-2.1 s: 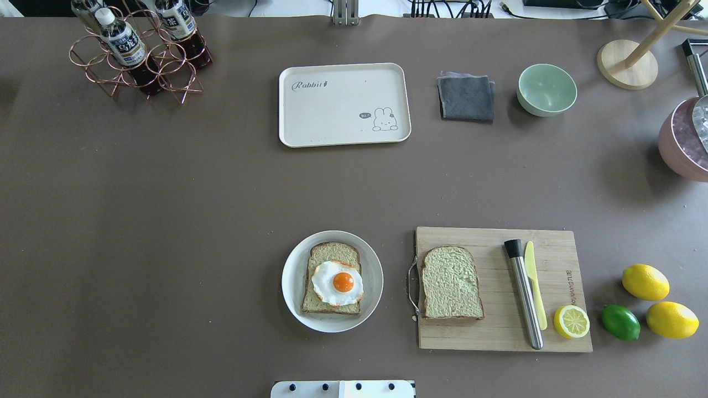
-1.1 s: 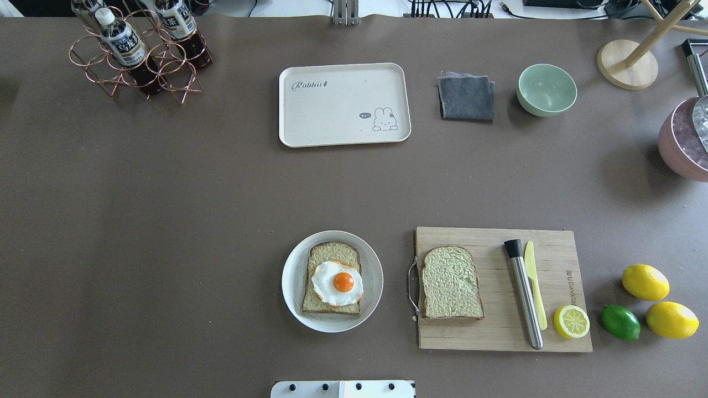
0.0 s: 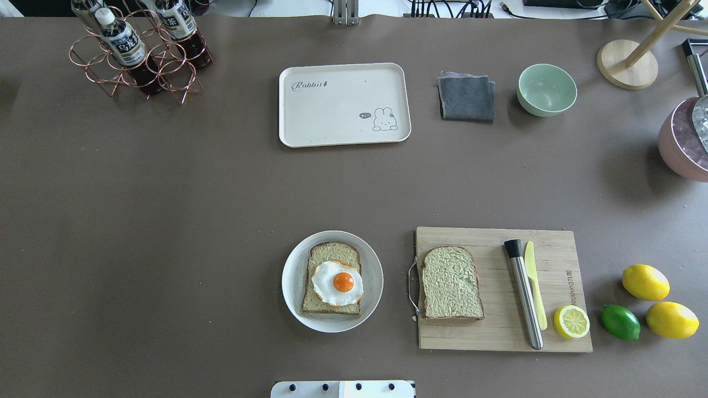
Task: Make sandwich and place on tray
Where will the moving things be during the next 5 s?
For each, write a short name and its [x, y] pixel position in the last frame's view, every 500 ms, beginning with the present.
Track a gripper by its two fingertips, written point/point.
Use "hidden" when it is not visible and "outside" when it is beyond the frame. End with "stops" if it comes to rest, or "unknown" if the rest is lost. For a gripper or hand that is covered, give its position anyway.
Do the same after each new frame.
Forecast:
plain bread slice: [451, 283] [451, 283] [451, 283] [451, 283] [451, 283] [451, 283] [451, 283] [451, 283] [450, 283] [446, 282] [436, 277]
robot's left gripper: outside outside [69, 130]/[110, 131] [181, 171]/[223, 168] [232, 205]/[274, 202] [236, 208]/[278, 205] [237, 208]/[279, 205] [241, 212]/[282, 210] stops
robot's right gripper: outside [691, 136]/outside [589, 158]/[631, 159] [505, 206]/[547, 212] [469, 256]/[511, 258] [464, 286]/[504, 288] [469, 298]/[504, 299] [462, 300]/[490, 302] [465, 303]/[482, 304] [466, 304]/[470, 305] [455, 295]/[459, 295]

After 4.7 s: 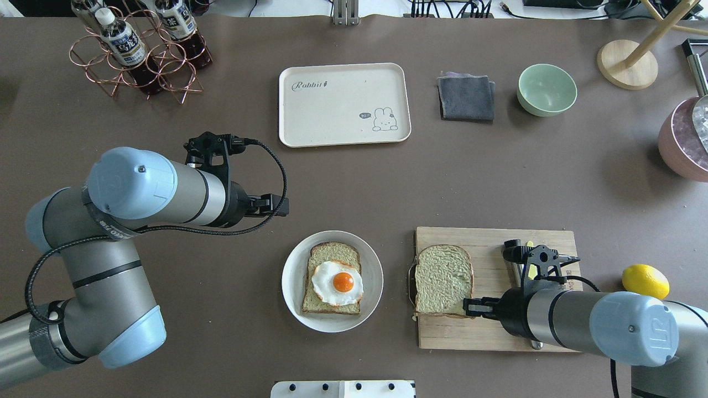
plain bread slice: [444, 281] [430, 274] [374, 268] [353, 270] [340, 273] [329, 275] stops
robot's left gripper: [242, 213]/[283, 211] [239, 213]/[281, 212] [226, 210]/[268, 211] [222, 209]/[263, 210] [222, 209]/[263, 210] [222, 209]/[263, 210] [223, 209]/[264, 210] [225, 210]/[266, 211] [232, 224]/[273, 223] [246, 253]/[287, 250] [262, 264]/[294, 261]
robot's right gripper: [464, 300]/[468, 301] [432, 291]/[434, 291] [374, 289]/[377, 289] [358, 294]/[361, 294] [351, 294]/[354, 294] [351, 294]/[353, 294] [344, 286]/[369, 286] [374, 229]/[417, 231] [478, 164]/[521, 160] [613, 132]/[657, 120] outside

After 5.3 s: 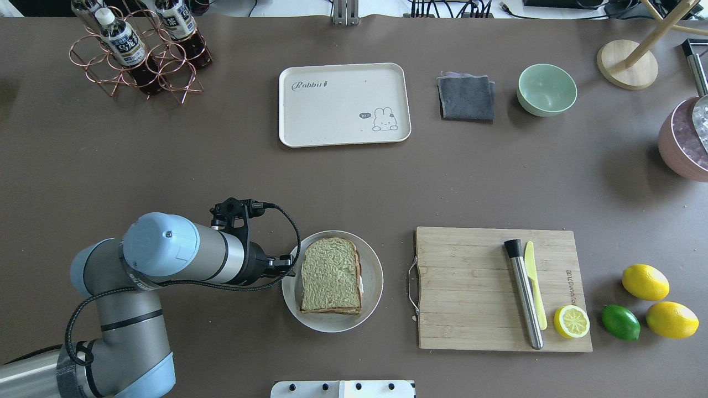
plain bread slice: [331, 275] [331, 274] [331, 273] [331, 262] [331, 212] [333, 142] [338, 96] [342, 77] [353, 88] [355, 94] [348, 99]
round white plate: [332, 281] [332, 279] [333, 278] [333, 268] [332, 218] [335, 147] [339, 101] [341, 83] [352, 93] [353, 99] [352, 103]
bread slice with egg topping: [332, 280] [332, 278] [333, 276] [333, 266] [332, 217] [335, 146] [339, 100] [342, 82] [353, 92] [354, 98] [351, 102]
robot's left gripper: [275, 272]/[294, 271] [279, 277]/[295, 276] [287, 280]/[288, 280] [286, 260]/[287, 260] [283, 204]/[284, 204] [288, 140]/[289, 140] [294, 95]/[295, 94] [301, 87]/[302, 86] [311, 100]/[312, 99] [308, 101]/[318, 99] [285, 96]/[321, 87]

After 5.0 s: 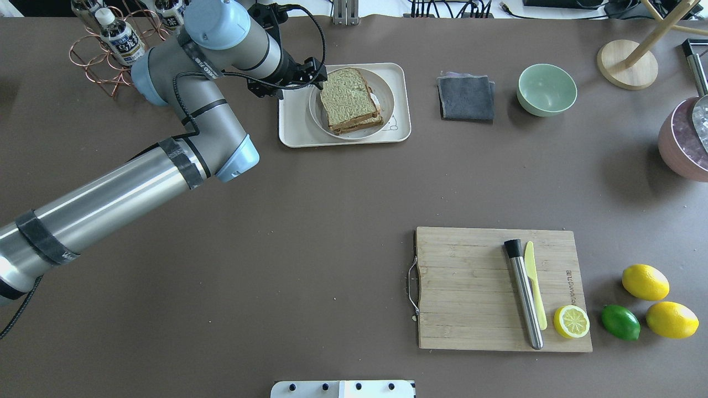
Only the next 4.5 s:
robot's left gripper: [284, 95]/[320, 87] [219, 86]/[256, 77] [79, 89]/[118, 87] outside outside outside outside outside stops

